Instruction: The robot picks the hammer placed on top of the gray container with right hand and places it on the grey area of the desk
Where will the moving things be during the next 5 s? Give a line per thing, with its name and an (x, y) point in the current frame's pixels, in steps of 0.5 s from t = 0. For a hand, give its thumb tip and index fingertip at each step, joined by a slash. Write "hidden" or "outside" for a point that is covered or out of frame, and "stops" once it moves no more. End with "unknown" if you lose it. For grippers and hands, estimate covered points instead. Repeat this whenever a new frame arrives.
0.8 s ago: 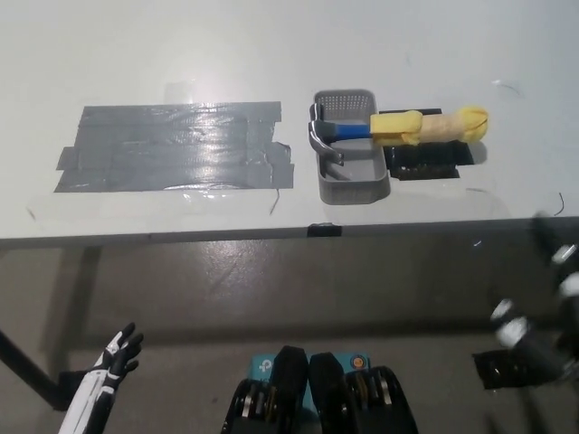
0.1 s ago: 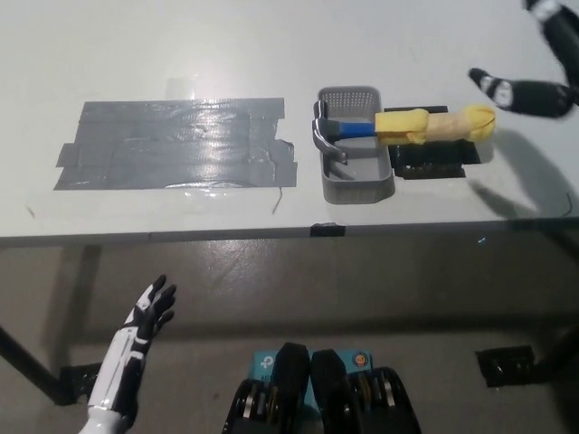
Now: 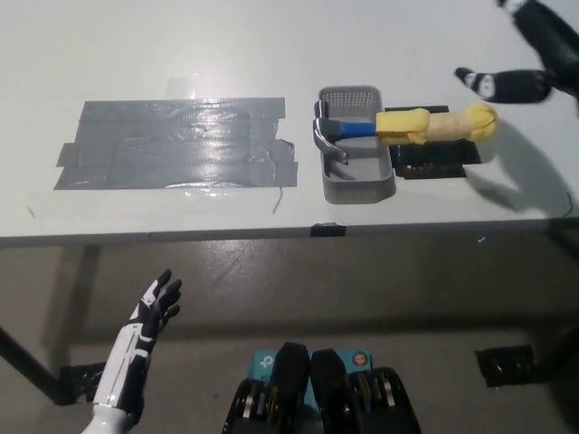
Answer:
hammer with yellow-wrapped handle: (403, 128) (403, 128) (403, 128) (403, 128) (403, 128) (403, 128) (403, 128) (403, 128) (403, 125) (403, 105) (394, 41)
left robot hand: (156, 307)/(168, 270) (161, 319)/(174, 280) (165, 328)/(179, 288) (167, 330)/(181, 288) (168, 330)/(181, 288) (171, 329)/(183, 286) (173, 324)/(184, 279) (174, 321)/(185, 275) (177, 319)/(187, 274) (181, 317)/(193, 271) (187, 317)/(199, 270)
right robot hand: (456, 71)/(484, 0) (441, 109)/(434, 39) (424, 141)/(388, 73) (426, 141)/(392, 82) (435, 140)/(403, 84) (424, 156)/(395, 99) (426, 169)/(399, 111) (423, 162)/(401, 106) (414, 154)/(403, 111) (408, 136)/(404, 94) (395, 75)/(403, 37)

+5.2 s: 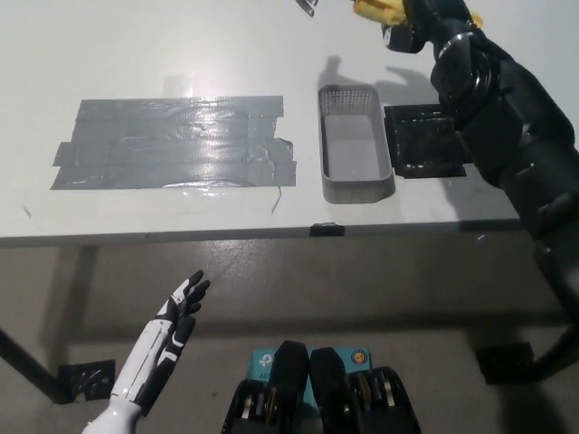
hammer with yellow-wrapped handle: (387, 5) (310, 23) (224, 57) (184, 92) (180, 157) (204, 188) stops
left robot hand: (190, 317)/(201, 270) (196, 318)/(207, 272) (223, 330)/(235, 281) (251, 339)/(262, 287) (269, 336)/(280, 281) (275, 338)/(286, 284) (280, 332)/(291, 277) (275, 320)/(285, 269) (259, 311)/(266, 268) (244, 304)/(249, 268) (184, 306)/(194, 274)
right robot hand: (388, 42)/(404, 9) (325, 63)/(321, 16) (245, 95)/(233, 43) (207, 126)/(192, 71) (199, 186)/(184, 136) (218, 200)/(194, 126) (200, 149)/(189, 69) outside (382, 101)/(401, 0) (453, 218)/(484, 118) (428, 360)/(465, 267)

